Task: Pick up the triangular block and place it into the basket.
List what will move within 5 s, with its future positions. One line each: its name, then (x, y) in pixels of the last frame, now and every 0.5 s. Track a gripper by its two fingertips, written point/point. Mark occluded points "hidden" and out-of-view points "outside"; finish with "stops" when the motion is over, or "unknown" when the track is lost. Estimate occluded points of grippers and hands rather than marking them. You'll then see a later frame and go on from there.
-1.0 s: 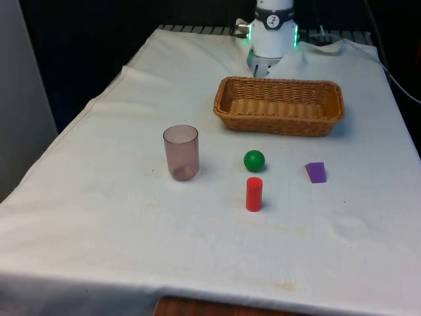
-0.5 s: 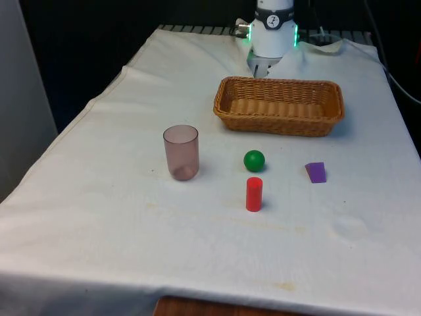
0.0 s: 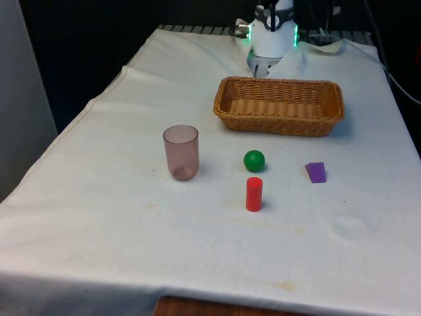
purple triangular block: (316, 172) (316, 172) (316, 172) (316, 172) (316, 172) (316, 172) (316, 172) (314, 172) (314, 165) (317, 146) (318, 124)
black two-finger gripper: (273, 31)/(329, 30) (293, 55)/(349, 53) (306, 80)/(362, 79) (306, 106)/(360, 106) (299, 127)/(350, 126) (290, 146)/(338, 144) (291, 161)/(337, 160) (297, 172)/(329, 171) (304, 169)/(323, 168) (307, 151)/(326, 149) (308, 128)/(327, 127)

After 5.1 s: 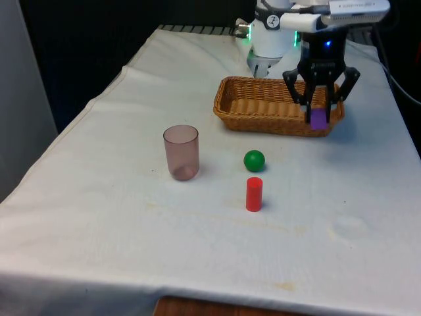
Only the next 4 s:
purple triangular block: (318, 119) (315, 106) (308, 97) (299, 93) (286, 104) (276, 108) (269, 108) (265, 107) (266, 108)
black two-finger gripper: (308, 123)/(328, 122) (305, 110)/(324, 109) (299, 101)/(316, 99) (290, 97)/(308, 96) (277, 108)/(294, 108) (268, 111)/(290, 111) (262, 106)/(294, 106) (259, 99)/(298, 99) (260, 90)/(301, 88)

